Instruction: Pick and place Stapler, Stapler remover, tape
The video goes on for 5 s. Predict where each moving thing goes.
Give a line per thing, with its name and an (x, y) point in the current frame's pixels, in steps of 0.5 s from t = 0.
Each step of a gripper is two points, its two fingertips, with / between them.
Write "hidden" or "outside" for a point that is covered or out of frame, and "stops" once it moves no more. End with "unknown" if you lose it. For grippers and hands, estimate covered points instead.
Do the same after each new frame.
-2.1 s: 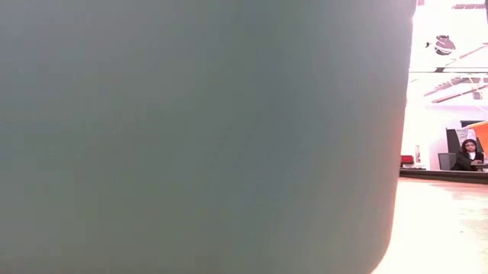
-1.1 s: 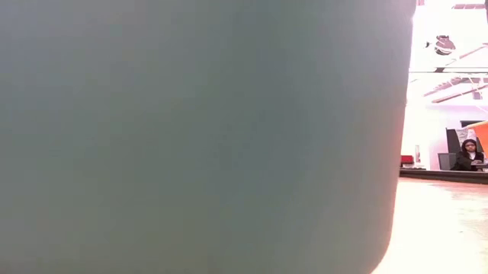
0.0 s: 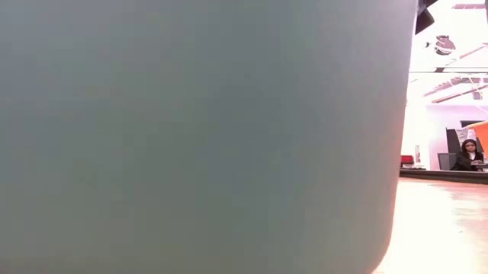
black robot gripper: (316, 88)/(358, 103) (332, 137)/(377, 154) (329, 139)/(374, 158) (335, 158)/(380, 171) (347, 175)/(385, 181) (370, 170)/(383, 172) (370, 155)/(383, 157) outside outside outside outside

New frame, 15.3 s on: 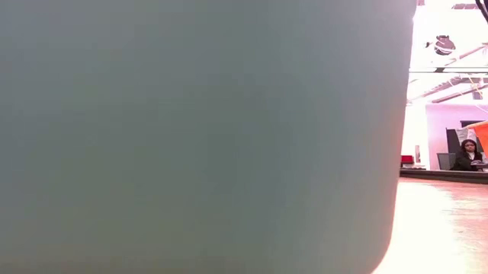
teal plastic basket: (201, 131) (201, 131) (201, 131) (201, 131) (199, 129) (193, 123) (187, 117) (214, 113) (214, 113) (210, 115) (186, 127)
black robot gripper: outside outside outside outside outside outside outside (190, 86)/(205, 89) (207, 45)/(220, 48) (232, 28)/(241, 35) outside

